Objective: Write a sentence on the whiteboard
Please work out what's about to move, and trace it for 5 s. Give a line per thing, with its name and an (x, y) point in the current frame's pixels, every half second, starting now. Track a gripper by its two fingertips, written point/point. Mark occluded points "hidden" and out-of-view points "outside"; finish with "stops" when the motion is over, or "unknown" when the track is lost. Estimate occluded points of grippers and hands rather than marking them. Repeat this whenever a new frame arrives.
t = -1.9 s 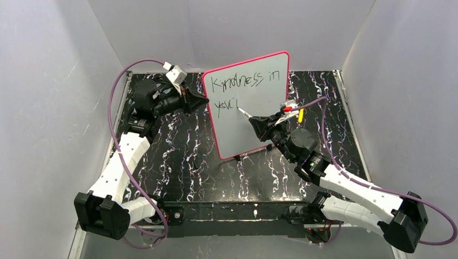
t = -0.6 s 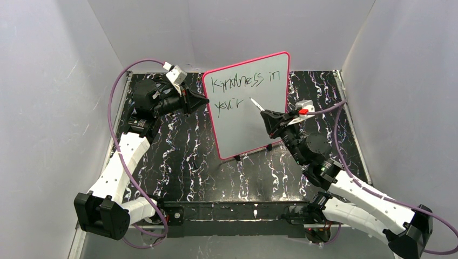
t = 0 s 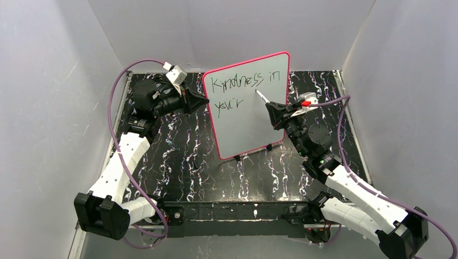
white marker pen: (267, 102) (266, 109) (265, 113) (265, 108) (267, 102) (267, 104) (267, 109) (266, 113) (267, 109) (269, 110) (270, 112)
robot's right gripper: (268, 103)/(270, 102) (268, 106)/(271, 105) (266, 115)/(268, 115) (267, 110)/(269, 109) (267, 103)/(269, 103) (268, 107)/(271, 106) (267, 111)/(269, 111) (267, 114)/(269, 113) (268, 110)/(270, 110) (271, 110)/(274, 110) (271, 114)/(274, 114)

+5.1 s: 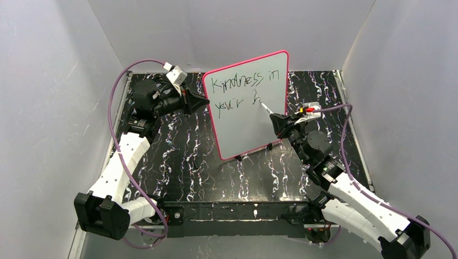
white marker pen: (270, 112) (270, 110) (272, 108) (274, 104) (272, 107) (274, 111) (277, 107) (275, 106) (275, 110) (276, 105) (277, 105)
robot's right gripper: (272, 114)/(274, 114) (271, 112)/(274, 111) (274, 110)/(276, 110) (274, 105)/(277, 105) (272, 110)/(274, 109) (275, 113)/(278, 113) (278, 107)/(280, 107) (276, 107)/(278, 107) (276, 112)/(278, 112) (277, 108)/(279, 108) (277, 106)/(280, 106)

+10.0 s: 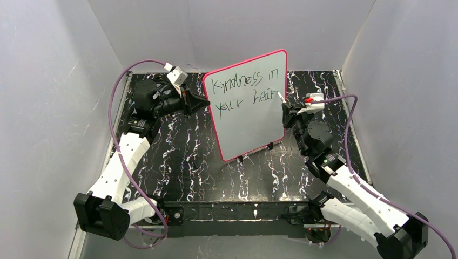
white marker pen: (284, 102) (284, 99) (283, 96) (282, 106) (284, 108) (288, 106) (288, 105) (287, 104) (296, 108) (302, 121) (307, 132)
robot's left gripper: (209, 103)/(209, 103) (209, 103)/(209, 103) (209, 103)/(210, 103) (209, 103)/(209, 103) (209, 103)/(209, 103) (209, 103)/(209, 103) (209, 103)/(210, 104) (210, 104)/(210, 104) (208, 102)/(209, 102) (202, 101)/(212, 110) (184, 125)/(198, 129)
robot's right gripper: (284, 103)/(287, 103) (284, 100)/(287, 100) (283, 97)/(286, 97) (282, 107)/(285, 107) (283, 110)/(286, 110) (288, 106)/(291, 106) (287, 106)/(290, 106) (287, 105)/(289, 105) (295, 109)/(298, 109) (302, 122)/(305, 122) (306, 133)/(309, 133)

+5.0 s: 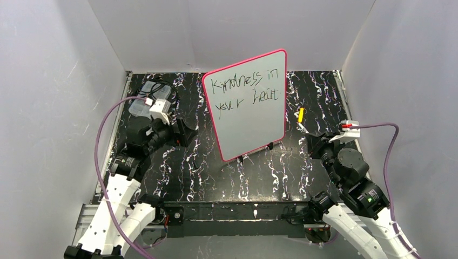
white marker pen: (308, 133) (306, 135) (304, 137) (304, 137) (304, 137) (304, 137) (304, 137) (276, 145) (251, 161) (246, 168) (246, 171)
black marker cap: (195, 166) (195, 166) (195, 166) (195, 166) hidden hidden hidden hidden (212, 165) (223, 179) (226, 180)
robot's left gripper: (182, 129)/(197, 131) (184, 168)/(195, 163) (191, 168)/(198, 165) (194, 164)/(198, 163) (194, 165)/(196, 164) (190, 170)/(193, 170) (191, 172)/(191, 172) (191, 155)/(191, 155) (210, 166)/(210, 166) (222, 182)/(222, 182) (225, 183)/(225, 184)
robot's right gripper: (307, 134)/(309, 134) (302, 137)/(305, 138) (302, 137)/(304, 138) (302, 137)/(304, 138) (302, 137)/(305, 137) (303, 137)/(305, 137) (303, 137)/(305, 137) (275, 146)/(277, 146) (252, 159)/(253, 158) (249, 166)/(250, 165) (248, 169)/(249, 168)

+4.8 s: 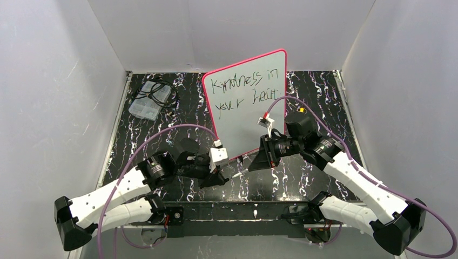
robot's left gripper: (225, 183)/(225, 183) (226, 183)/(226, 183) (227, 184)/(227, 184) (227, 184)/(227, 184) (227, 183)/(227, 184) (230, 181)/(230, 181) (232, 181)/(232, 181) (234, 184)/(234, 185) (235, 186)/(235, 187) (232, 185)/(232, 186) (225, 170)/(228, 185)
robot's right gripper: (249, 168)/(249, 168) (248, 169)/(248, 168) (247, 169)/(248, 169) (247, 169)/(248, 169) (247, 170)/(248, 169) (246, 171)/(247, 170) (245, 172)/(245, 172) stops

